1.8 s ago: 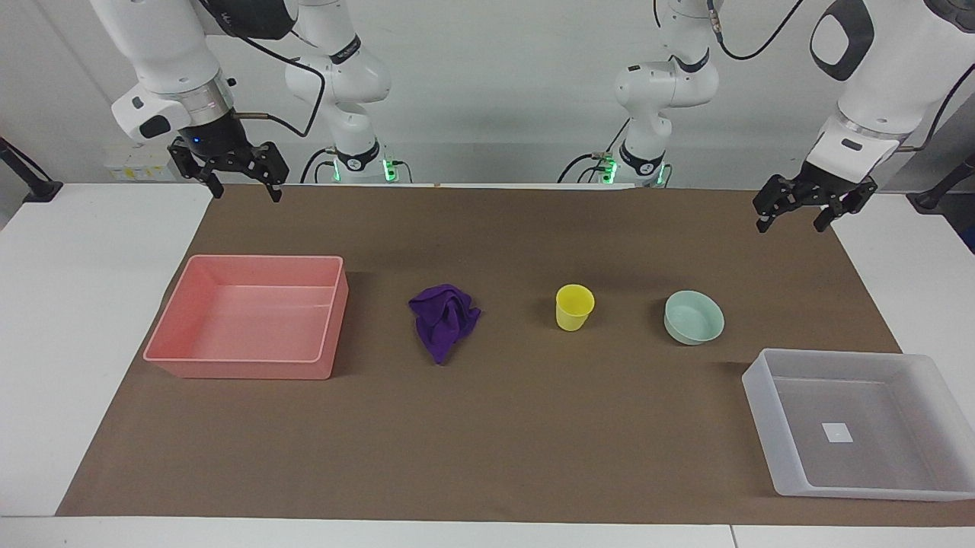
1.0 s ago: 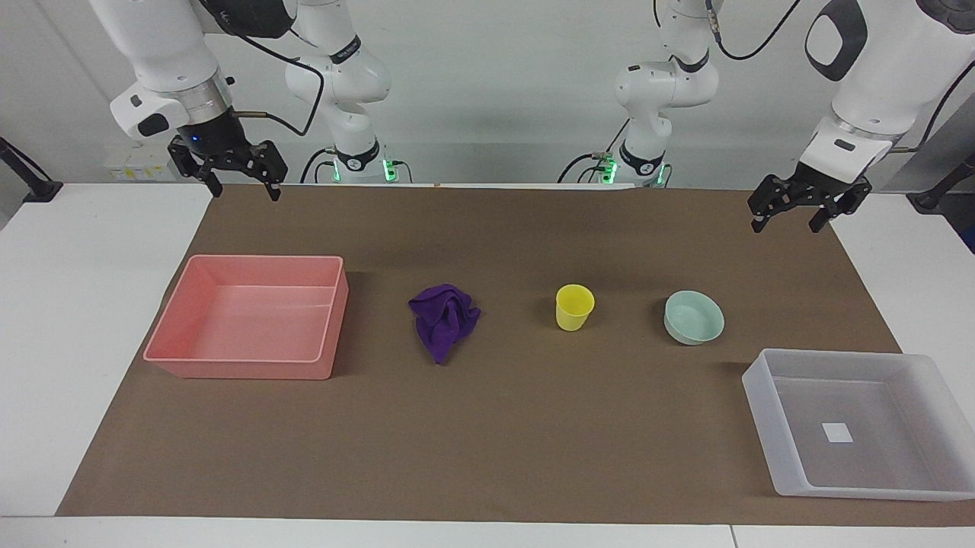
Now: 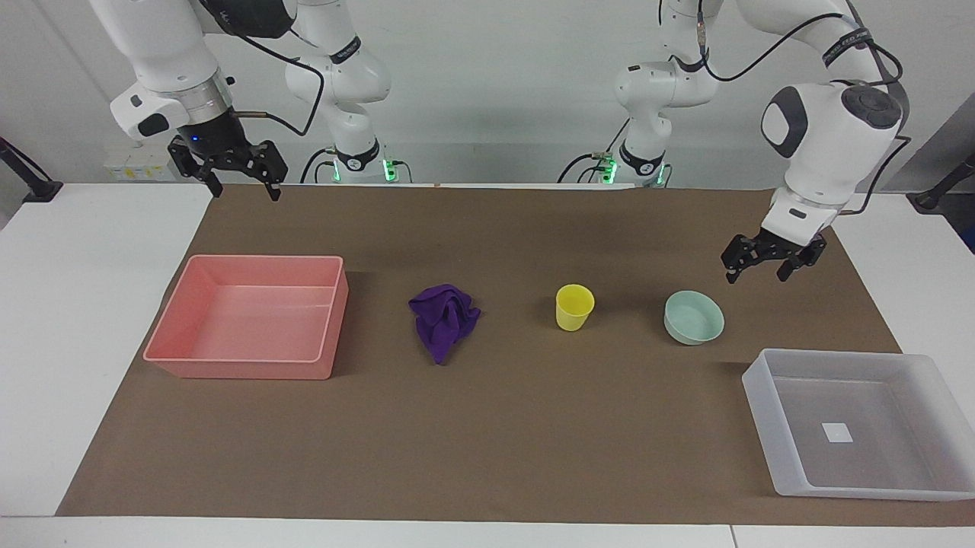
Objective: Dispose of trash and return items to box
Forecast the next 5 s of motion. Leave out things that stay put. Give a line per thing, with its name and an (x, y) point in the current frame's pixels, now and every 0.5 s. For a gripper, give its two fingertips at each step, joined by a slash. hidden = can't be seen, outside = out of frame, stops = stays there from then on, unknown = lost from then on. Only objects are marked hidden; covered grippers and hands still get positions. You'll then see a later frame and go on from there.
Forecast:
mint green bowl: (693, 317) (693, 317) (693, 317) (692, 318) (693, 318) (733, 324) (810, 353) (848, 397) (855, 427) (849, 428) (847, 431)
robot's left gripper: (734, 280)/(781, 278) (712, 307)/(754, 304) (697, 323)/(738, 320) (703, 326)/(719, 325) (725, 319)/(727, 319) (777, 322)/(779, 321) (854, 356)/(855, 356) (877, 409)/(878, 409) (879, 422)/(880, 422) (868, 427)/(872, 425) (868, 421)/(908, 411)
robot's right gripper: (220, 192)/(274, 196) (220, 192)/(274, 196) (220, 192)/(274, 196) (220, 192)/(274, 196) (220, 192)/(274, 196) (220, 192)/(274, 196) (220, 192)/(274, 196) (220, 193)/(274, 196) (253, 221)/(307, 222) (361, 275)/(411, 273) (417, 300)/(460, 292)

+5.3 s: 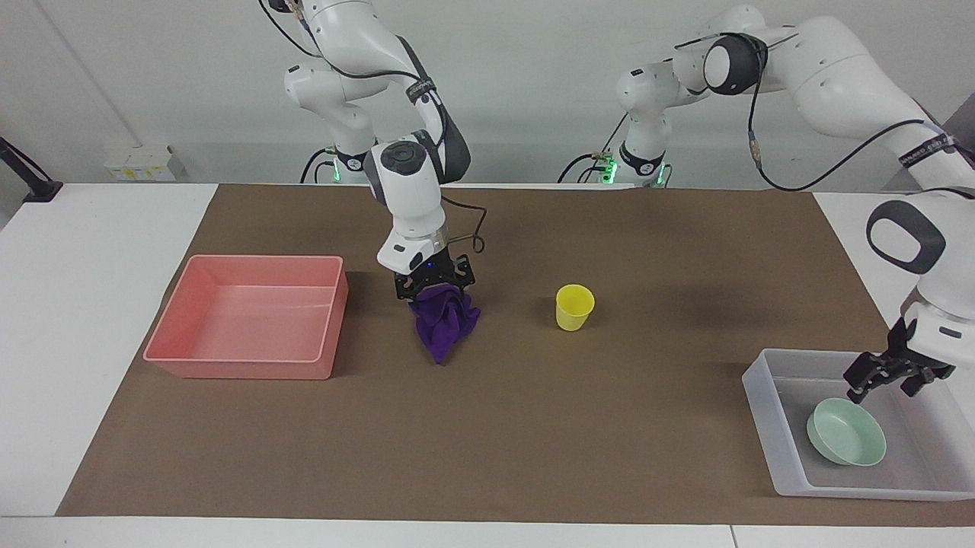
yellow cup: (574, 306) (574, 306) (574, 306) (574, 306) (574, 306) (574, 307) (619, 318) (711, 340) (820, 371) (873, 399) (867, 411)
crumpled purple cloth: (443, 320) (443, 320) (443, 323) (445, 321) (439, 307) (424, 279) (347, 249) (287, 265) (242, 296) (262, 324) (265, 329)
robot's left gripper: (851, 392)/(902, 385) (745, 336)/(797, 337) (649, 334)/(696, 339) (588, 306)/(632, 314) (577, 307)/(610, 313) (590, 314)/(591, 314) (643, 323)/(644, 323) (778, 350)/(779, 350) (880, 376)/(881, 376) (888, 409)/(889, 409) (868, 410)/(869, 410)
robot's right gripper: (419, 308)/(460, 299) (427, 314)/(467, 304) (438, 318)/(465, 310) (453, 312)/(457, 311) (432, 276)/(436, 275) (401, 238)/(405, 237) (343, 227)/(348, 227) (253, 249)/(258, 248) (249, 295)/(253, 294) (267, 316)/(272, 315) (264, 322)/(287, 319)

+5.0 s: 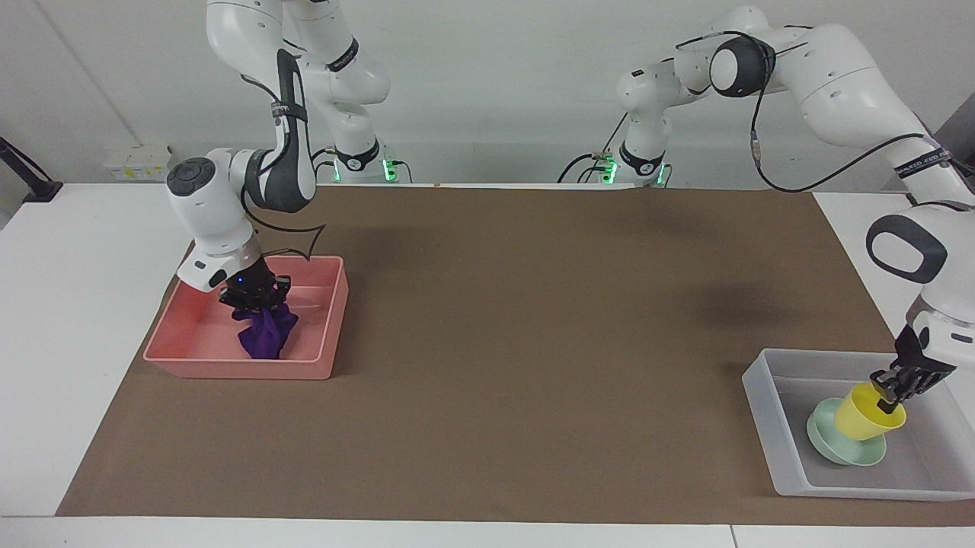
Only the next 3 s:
yellow cup: (868, 411) (846, 416) stops
robot's left gripper: (869, 410)/(870, 410) (854, 412)/(873, 407) (844, 376)/(892, 371) (756, 296)/(808, 299) (735, 250)/(788, 254) (749, 229)/(803, 233) (754, 225)/(807, 227)
robot's right gripper: (265, 322)/(286, 320) (247, 317)/(293, 313) (274, 286)/(322, 285) (264, 238)/(318, 238) (251, 200)/(308, 201) (233, 198)/(289, 199) (226, 192)/(283, 191)

